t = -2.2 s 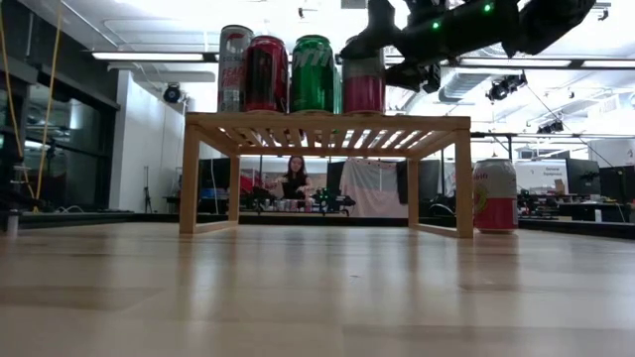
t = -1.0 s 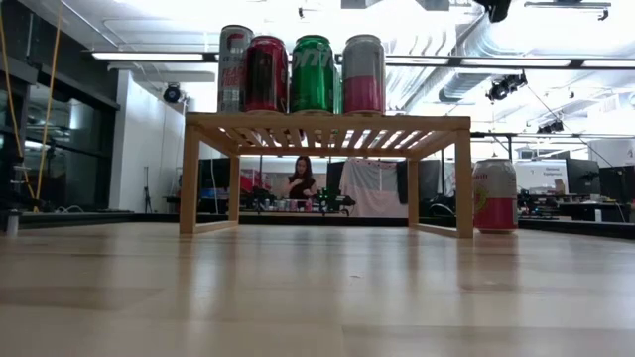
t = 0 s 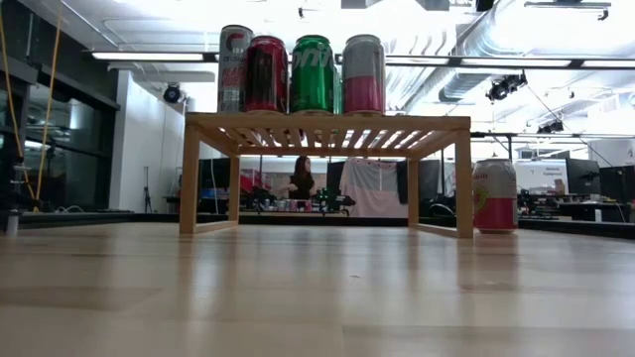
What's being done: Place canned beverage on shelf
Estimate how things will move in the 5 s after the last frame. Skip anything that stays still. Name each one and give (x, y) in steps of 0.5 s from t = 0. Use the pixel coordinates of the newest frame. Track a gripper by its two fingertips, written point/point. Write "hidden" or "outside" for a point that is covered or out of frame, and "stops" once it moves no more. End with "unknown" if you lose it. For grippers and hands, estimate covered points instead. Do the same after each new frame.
white and pink Spindrift can: (494, 195) (494, 195) (494, 195) (494, 195) (494, 195) (494, 195) (494, 195) (494, 195) (494, 195) (498, 195) (511, 196)
robot's right gripper: outside outside outside outside outside outside/(441, 13) (477, 112)/(524, 116) (473, 152)/(520, 156) (467, 169)/(513, 171) (475, 175)/(523, 176) (493, 187)/(537, 184)

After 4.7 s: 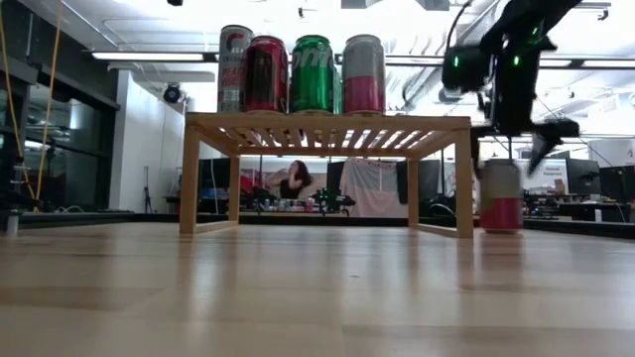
white and pink Spindrift can: (501, 195) (513, 194) (507, 163) (466, 115) (408, 90) (372, 77) (370, 82) stops
robot's right gripper: (479, 178)/(527, 178) (494, 187)/(533, 184) (492, 160)/(526, 158) (451, 57)/(473, 64) (379, 43)/(394, 56) (365, 71)/(383, 82) (360, 83)/(380, 95) (360, 81)/(380, 95) (359, 81)/(380, 95) (360, 81)/(379, 95) (355, 78)/(378, 95)

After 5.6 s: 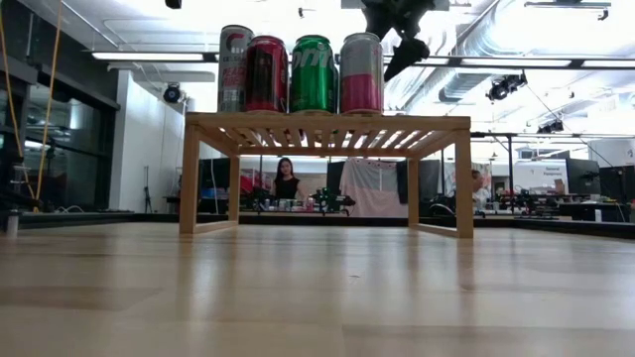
robot's right gripper: (361, 64)/(383, 83) (367, 49)/(389, 70) (366, 46)/(388, 69) (365, 38)/(386, 65) (396, 16)/(415, 39) (414, 51)/(433, 76) (388, 51)/(408, 73) (389, 107)/(390, 108) (374, 96)/(374, 96) (368, 102)/(368, 102) (362, 98)/(362, 98)

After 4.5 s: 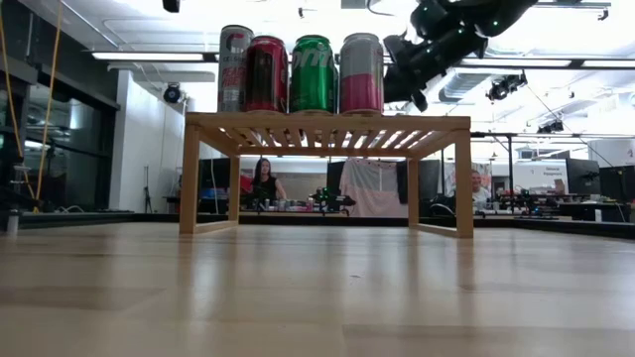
robot's right gripper: (368, 102)/(368, 102) (362, 98)/(362, 98) (361, 95)/(361, 95) (381, 70)/(381, 70) outside outside outside outside outside outside outside

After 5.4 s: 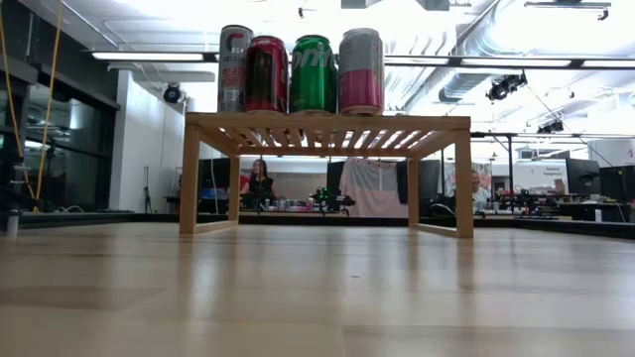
robot's left gripper: outside outside outside outside outside (169, 22)/(169, 22) (166, 56)/(166, 56) (167, 72)/(167, 72) stops
robot's right gripper: outside outside outside outside outside outside outside outside outside (507, 31)/(507, 31) (515, 43)/(515, 43)

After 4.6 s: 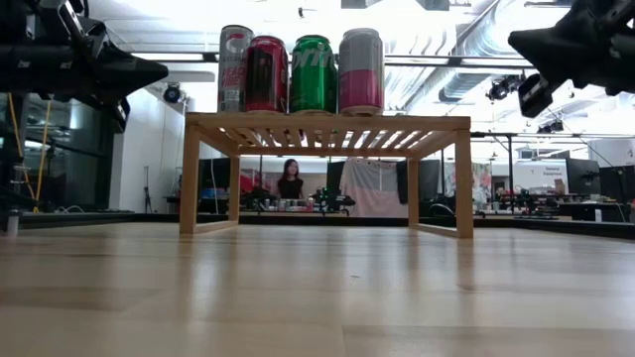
robot's right gripper: (508, 37)/(508, 37) (519, 38)/(519, 38) (497, 93)/(497, 93) (496, 98)/(496, 98) stops

